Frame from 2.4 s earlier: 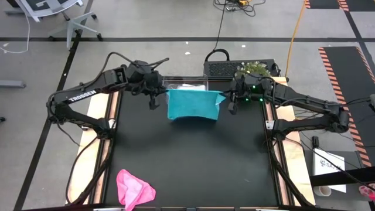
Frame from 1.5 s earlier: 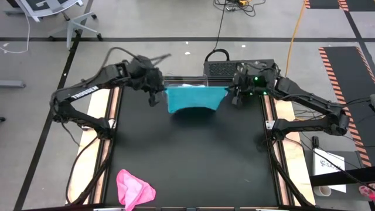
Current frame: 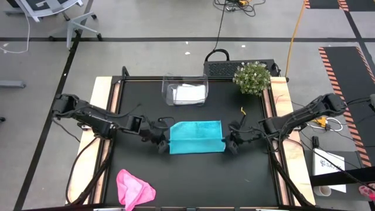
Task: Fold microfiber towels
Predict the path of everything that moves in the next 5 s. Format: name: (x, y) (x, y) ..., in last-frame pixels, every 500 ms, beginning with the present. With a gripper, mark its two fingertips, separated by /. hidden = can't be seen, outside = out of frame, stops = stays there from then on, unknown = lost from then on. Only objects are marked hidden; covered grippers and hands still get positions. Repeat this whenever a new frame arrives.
teal microfiber towel: (196, 138) (195, 136) (194, 135) (193, 133) (190, 132) (187, 127) (186, 126) (186, 126) (186, 126) (188, 133) (190, 140)
robot's left gripper: (169, 143)/(169, 143) (169, 134)/(169, 134) (167, 129)/(167, 129) (167, 124)/(167, 124) (167, 122)/(167, 122) (165, 111)/(165, 112) (165, 110)/(165, 111) (164, 108)/(166, 112) (167, 124)/(168, 129) stops
robot's right gripper: (222, 141)/(222, 141) (217, 129)/(217, 129) (216, 130)/(216, 130) (216, 128)/(216, 127) (215, 126)/(216, 124) (212, 123)/(213, 121) (212, 127)/(213, 125) (212, 128)/(212, 127) (207, 134)/(207, 133) (196, 142)/(196, 142) (208, 161)/(208, 161)

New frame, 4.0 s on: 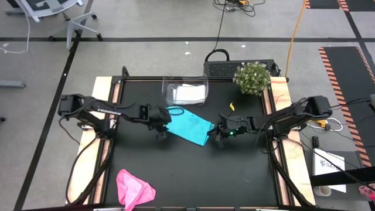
teal microfiber towel: (186, 126) (188, 133) (190, 140) (192, 145) (192, 145) (192, 145) (192, 145) (192, 145) (193, 144) (194, 142) (194, 141)
robot's left gripper: (167, 124)/(168, 129) (168, 125)/(169, 129) (168, 126)/(170, 130) (163, 132)/(164, 137) (165, 129)/(165, 133) (166, 128)/(166, 133) (166, 132)/(166, 138) (168, 134)/(168, 138) (173, 131)/(173, 131) (179, 123)/(179, 123) (179, 121)/(179, 122)
robot's right gripper: (207, 134)/(207, 133) (196, 142)/(196, 142) (208, 161)/(208, 161) (209, 151)/(209, 151) (209, 149)/(209, 148) (209, 149)/(209, 148) (209, 148)/(209, 147) (209, 148)/(209, 147) (209, 148)/(209, 147) (209, 148)/(209, 147) (215, 146)/(216, 145)

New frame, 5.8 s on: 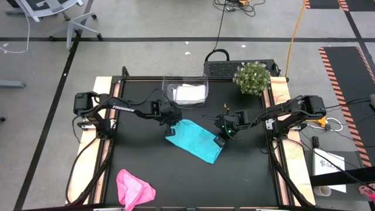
teal microfiber towel: (195, 141) (195, 141) (195, 141) (195, 141) (195, 141) (199, 141) (205, 145) stops
robot's left gripper: (178, 121)/(178, 122) (178, 121)/(178, 122) (178, 121)/(178, 122) (178, 121)/(178, 122) (178, 121)/(178, 122) (178, 121)/(178, 122) (178, 121)/(178, 122) (178, 121)/(178, 122) (188, 122)/(188, 123) (187, 135)/(187, 136) (186, 133)/(186, 134)
robot's right gripper: (217, 142)/(218, 141) (220, 143)/(223, 140) (217, 140)/(220, 137) (218, 142)/(220, 140) (219, 141)/(219, 141) (223, 141)/(223, 141) (229, 149)/(229, 149) (230, 150)/(231, 148) (226, 149)/(228, 148) (222, 149)/(222, 149) (219, 156)/(219, 156)

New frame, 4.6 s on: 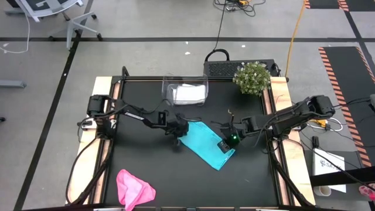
teal microfiber towel: (205, 145) (204, 145) (204, 144) (200, 139) (195, 138) (195, 138) (195, 137) stops
robot's left gripper: (186, 134)/(186, 135) (186, 133)/(186, 134) (182, 139)/(182, 140) (178, 145)/(179, 146) (182, 129)/(182, 130) (180, 132)/(181, 133) (180, 132)/(181, 133) (180, 133)/(180, 134) (179, 134)/(180, 135) (180, 135)/(180, 136) (184, 137)/(184, 138)
robot's right gripper: (222, 150)/(222, 150) (220, 157)/(220, 157) (222, 150)/(222, 150) (219, 136)/(219, 136) (219, 132)/(219, 132) (221, 135)/(224, 132) (216, 136)/(220, 132) (219, 133)/(220, 133) (221, 133)/(221, 133) (222, 132)/(222, 132) (214, 129)/(214, 129)

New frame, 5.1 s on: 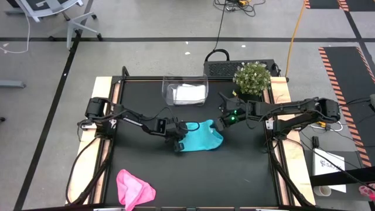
teal microfiber towel: (197, 136) (195, 136) (193, 135) (190, 135) stops
robot's left gripper: (184, 137)/(184, 138) (186, 134)/(186, 135) (185, 133)/(186, 134) (185, 134)/(185, 135) (185, 133)/(185, 134) (184, 132)/(184, 134) (182, 131)/(182, 132) (178, 128)/(179, 129) (182, 131)/(182, 132) (184, 136)/(183, 138) (188, 133)/(186, 138)
robot's right gripper: (210, 127)/(210, 127) (200, 126)/(200, 126) (188, 128)/(188, 128) (188, 128)/(190, 127) (191, 128)/(193, 126) (195, 133)/(198, 131) (200, 131)/(203, 129) stops

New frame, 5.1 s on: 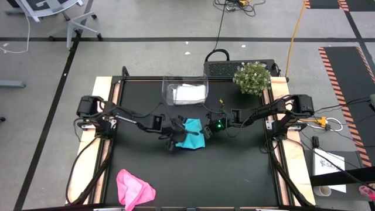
teal microfiber towel: (190, 134) (190, 134) (190, 134) (190, 134) (190, 134) (187, 135) (185, 135) (182, 135) (181, 135) (182, 135) (187, 136)
robot's left gripper: (187, 134)/(185, 138) (189, 133)/(187, 138) (189, 134)/(187, 139) (186, 139)/(183, 143) (181, 133)/(180, 138) (189, 130)/(189, 135) (179, 138)/(180, 142) (168, 134)/(170, 138) (164, 132)/(166, 136) stops
robot's right gripper: (200, 132)/(202, 130) (200, 132)/(202, 130) (200, 132)/(202, 130) (200, 132)/(203, 130) (201, 132)/(203, 130) (198, 127)/(200, 125) (198, 127)/(200, 124) (198, 128)/(200, 125) (193, 128)/(195, 126) (187, 139)/(187, 139) (197, 141)/(197, 141)

